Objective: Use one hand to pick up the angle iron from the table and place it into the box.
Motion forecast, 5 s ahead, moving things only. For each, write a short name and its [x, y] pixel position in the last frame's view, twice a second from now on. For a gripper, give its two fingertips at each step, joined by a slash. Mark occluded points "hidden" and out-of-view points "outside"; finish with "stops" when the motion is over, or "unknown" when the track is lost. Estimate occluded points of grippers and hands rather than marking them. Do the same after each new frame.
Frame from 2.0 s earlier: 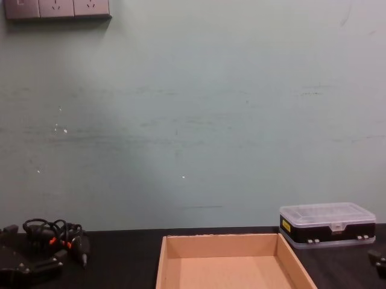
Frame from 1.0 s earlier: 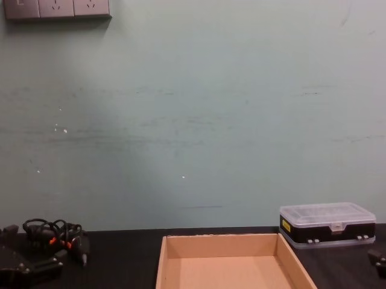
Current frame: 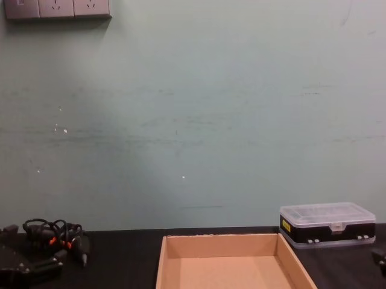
robot's right gripper: [376, 256]/outside outside outside outside outside stops

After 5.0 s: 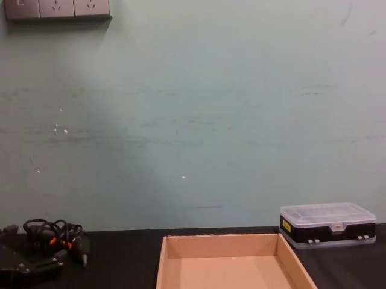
silver angle iron: hidden hidden [330, 250] [289, 249] [275, 259] [272, 273] [274, 285] stops
robot's right gripper: outside [213, 199]/outside [354, 258]/[367, 244] [286, 248]/[299, 235] [269, 263]/[282, 250] [271, 277]/[283, 263] [270, 278]/[290, 255] [279, 261]/[307, 234] [309, 253]/[336, 223] outside/[354, 261] outside

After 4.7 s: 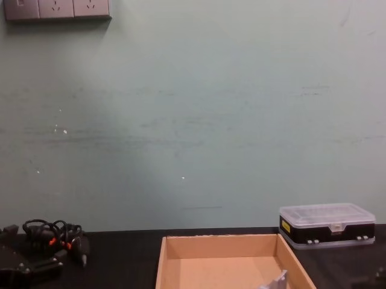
robot's right gripper: outside/[355, 288] outside outside outside outside outside outside outside outside outside/[299, 276] [235, 246]/[250, 231]

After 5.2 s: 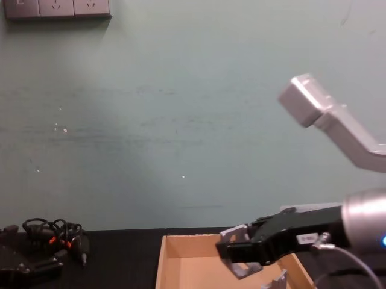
silver slotted angle iron: [240, 252] [227, 263] [225, 272] [226, 280] [226, 285] stops
robot's right gripper: [222, 249]/[237, 235] [207, 262]/[222, 247] [207, 276]/[221, 261] [209, 283]/[229, 262] [211, 265]/[241, 237] [233, 239]/[266, 212] [232, 270]/[264, 231] outside outside outside outside

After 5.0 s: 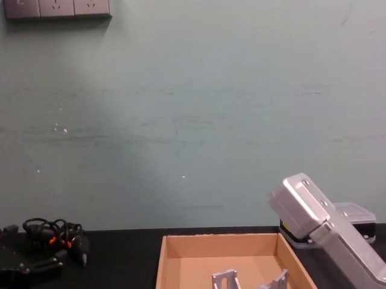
silver angle iron: hidden hidden hidden hidden [254, 253] [277, 220] [265, 236] [253, 252] [254, 260] [254, 271] [255, 274]
robot's right gripper: outside outside outside outside [247, 244]/[266, 232] [270, 212]/[287, 204] [252, 234]/[267, 225] [243, 253]/[257, 243] [243, 263]/[256, 252] [242, 265]/[263, 248] [241, 244]/[274, 220]

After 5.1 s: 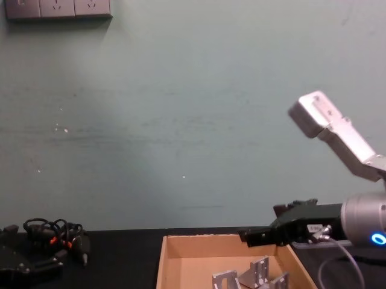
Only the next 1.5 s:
robot's right gripper: [242, 237]/[275, 213] [275, 210]/[312, 183] [333, 215]/[375, 185] [329, 212]/[371, 182]

